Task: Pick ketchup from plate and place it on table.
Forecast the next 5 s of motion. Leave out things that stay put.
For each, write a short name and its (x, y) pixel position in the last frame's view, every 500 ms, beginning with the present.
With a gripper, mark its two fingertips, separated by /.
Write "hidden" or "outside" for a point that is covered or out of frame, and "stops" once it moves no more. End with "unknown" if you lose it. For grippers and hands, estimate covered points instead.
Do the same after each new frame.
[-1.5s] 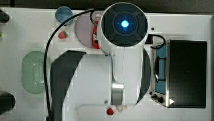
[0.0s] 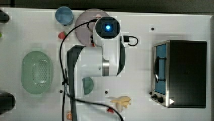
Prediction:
red ketchup bottle: (97, 32) (97, 32) hidden hidden hidden hidden hidden hidden (119, 63) (119, 71) (114, 72)
gripper: (111, 54)/(98, 43) (108, 51)/(94, 45) (107, 41)/(93, 40) (106, 36)/(93, 35) (103, 34)/(91, 34) (102, 33)/(93, 33) (105, 33)/(94, 32) (118, 30)/(103, 28) (125, 63)/(112, 61) (123, 78)/(112, 75) (122, 78)/(108, 75)

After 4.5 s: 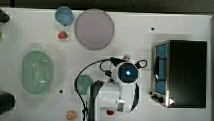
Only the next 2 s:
red ketchup bottle: (119, 71) (115, 72) stops
gripper: (123, 78)/(113, 75) (122, 78)/(108, 75) (121, 76)/(108, 71) (127, 70)/(111, 57) (127, 84)/(110, 66)

